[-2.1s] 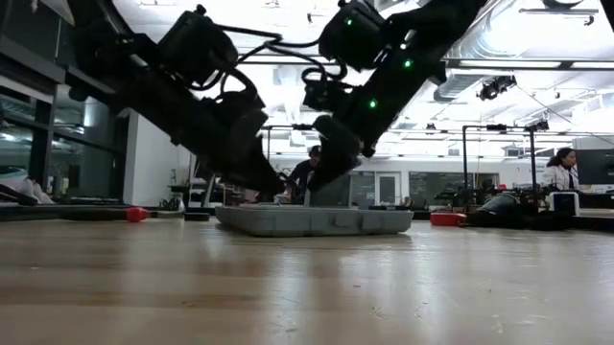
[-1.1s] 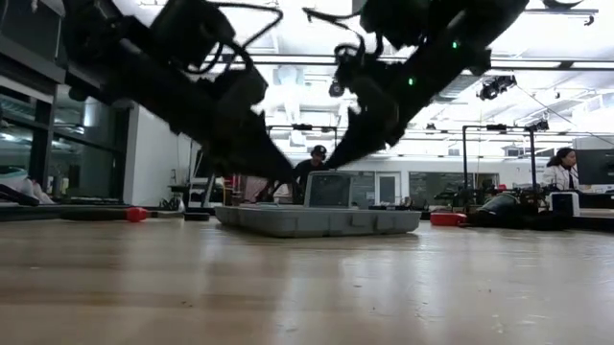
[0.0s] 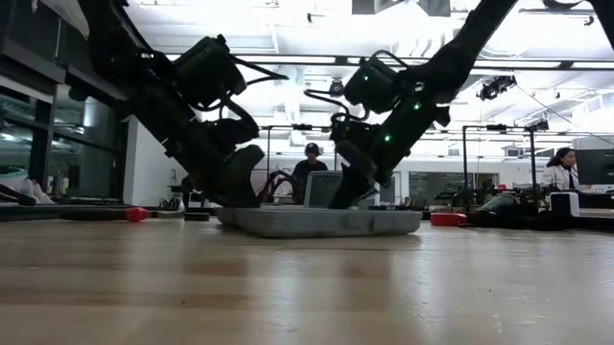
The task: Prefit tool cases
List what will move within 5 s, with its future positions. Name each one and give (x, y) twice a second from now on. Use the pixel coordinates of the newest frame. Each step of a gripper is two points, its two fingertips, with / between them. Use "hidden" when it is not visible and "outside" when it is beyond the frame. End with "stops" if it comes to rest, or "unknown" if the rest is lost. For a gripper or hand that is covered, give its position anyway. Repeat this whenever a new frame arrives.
gray plastic tool case: (319, 222) (282, 225) (290, 226) (296, 227) (317, 228) (358, 229) stops
robot's left gripper: (254, 219)/(260, 219) (265, 213)/(271, 212) (277, 161)/(282, 158) (212, 177)/(217, 178) (217, 228)/(223, 229) (259, 186)/(264, 184) (274, 157)/(279, 155) (277, 176)/(282, 174) stops
robot's right gripper: (338, 220)/(338, 220) (342, 226)/(342, 226) (366, 128)/(366, 128) (408, 119)/(408, 119) (401, 169)/(401, 169) (383, 159)/(383, 159) (385, 162)/(388, 163) (378, 188)/(382, 187) (390, 206)/(393, 207) (366, 211)/(369, 212) (368, 207)/(371, 206)

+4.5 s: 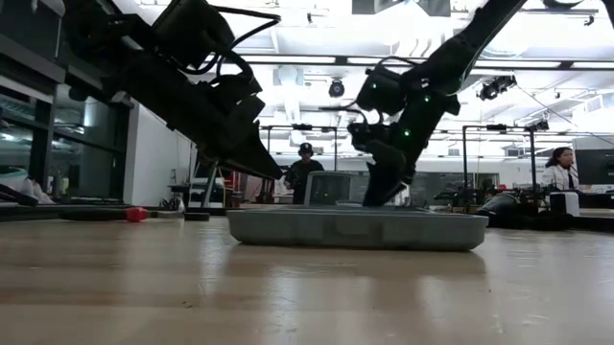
gray plastic tool case: (357, 229) (357, 229) (356, 229) (356, 229) (356, 229) (356, 229) (356, 229) (356, 229) (356, 229) (362, 230) (401, 234)
robot's left gripper: (277, 176)/(282, 174) (277, 176)/(282, 174) (276, 175)/(282, 173) (276, 175)/(282, 173) (276, 175)/(282, 173) (277, 174)/(283, 172) (311, 140)/(317, 133) (332, 196)/(339, 189) (320, 213)/(327, 206) (290, 220)/(298, 216) (295, 229)/(304, 226)
robot's right gripper: (366, 211)/(369, 212) (368, 207)/(371, 206) (391, 209)/(396, 208) (396, 220)/(397, 219) (363, 207)/(363, 207) (382, 211)/(382, 211) (375, 220)/(375, 220) (367, 217)/(367, 217) (371, 219)/(371, 219) (364, 220)/(364, 220) (367, 236)/(367, 236)

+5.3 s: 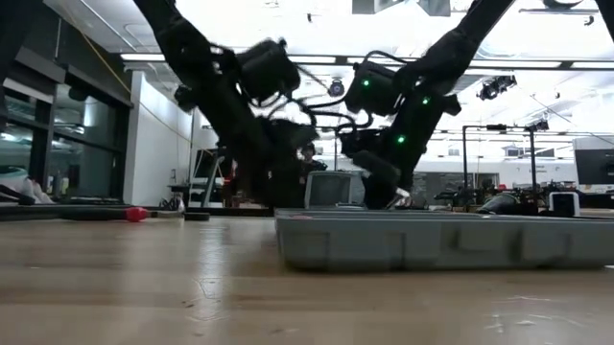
robot's left gripper: (297, 219)/(306, 215) (305, 185)/(312, 180) (294, 201)/(301, 195) (301, 190)/(306, 183) (300, 190)/(306, 183) (297, 193)/(303, 186) (303, 212)/(309, 206) (299, 224)/(306, 219) (317, 223)/(325, 215) (315, 216)/(323, 207) (298, 227)/(307, 220)
robot's right gripper: (365, 229)/(365, 229) (358, 199)/(358, 199) (349, 207)/(349, 207) (354, 220)/(354, 220) (345, 227)/(345, 227) (335, 227)/(335, 227) (328, 223)/(328, 223) stops

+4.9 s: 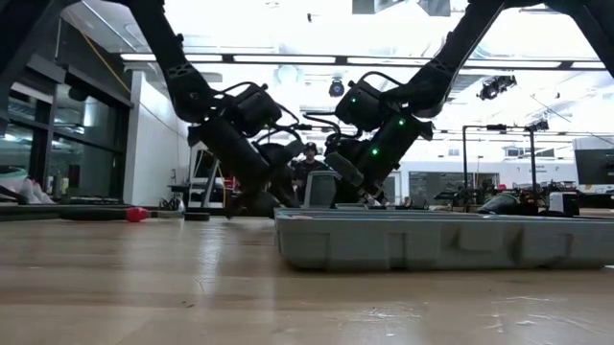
robot's left gripper: (293, 227)/(302, 220) (308, 236)/(317, 228) (335, 209)/(341, 197) (328, 193)/(333, 186) (305, 213)/(311, 207) (301, 217)/(306, 212) (302, 217)/(308, 212) (308, 229)/(322, 216) (321, 218)/(331, 205) (311, 227)/(320, 219) (311, 226)/(312, 226)
robot's right gripper: (328, 223)/(328, 223) (327, 222)/(327, 222) (326, 221)/(326, 221) (329, 209)/(329, 209) (327, 208)/(327, 208) (325, 223)/(325, 223) stops

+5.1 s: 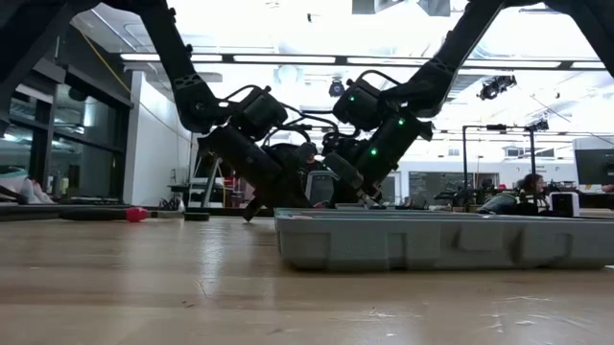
hex key set in red holder: (321, 208) (322, 198) (338, 164) (339, 179) (339, 193) (339, 201) (342, 206) (344, 208) (343, 209) hidden (355, 212)
robot's left gripper: (311, 227)/(311, 226) (311, 205)/(311, 205) (320, 169)/(320, 169) (311, 185)/(311, 185) (319, 195)/(319, 195) (320, 204)/(320, 204) (322, 217)/(322, 217) (325, 214)/(325, 214) (316, 217)/(318, 213) (321, 210)/(322, 206) (356, 194)/(357, 191)
robot's right gripper: (327, 225)/(327, 225) (356, 201)/(356, 201) (383, 178)/(383, 178) (376, 168)/(376, 168) (376, 167)/(376, 167) (364, 174)/(364, 174) (360, 177)/(360, 177) (349, 198)/(349, 198) (358, 208)/(358, 208) (358, 208)/(358, 208) (362, 194)/(362, 194)

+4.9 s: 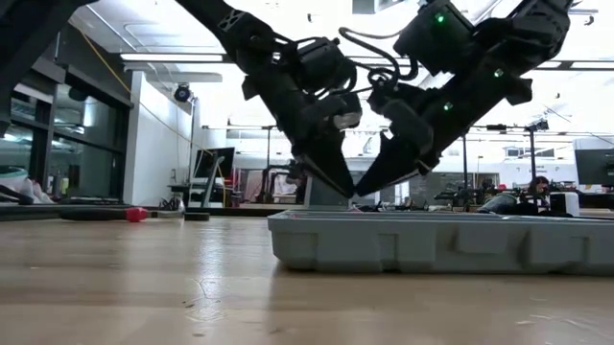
gray plastic tool case: (448, 241) (450, 242) (446, 246) (443, 246) (445, 244) (470, 241) (482, 240) stops
hex key set in red holder: (355, 212) hidden hidden hidden hidden hidden hidden (398, 213) (393, 212) stops
robot's left gripper: (351, 195)/(353, 192) (357, 220)/(359, 218) (362, 219)/(363, 217) (362, 219)/(364, 218) (368, 216)/(370, 213) (369, 215)/(370, 213) (377, 223)/(378, 221) (391, 215)/(392, 212) (386, 217)/(388, 215) (378, 243)/(378, 242) (370, 218)/(371, 217)
robot's right gripper: (359, 192)/(359, 192) (378, 206)/(378, 206) (391, 213)/(391, 213) (417, 213)/(417, 213) (423, 228)/(423, 228) (408, 224)/(408, 224) (406, 224)/(406, 224) (399, 218)/(399, 218) (396, 215)/(396, 215) (389, 206)/(389, 206) (388, 198)/(388, 198)

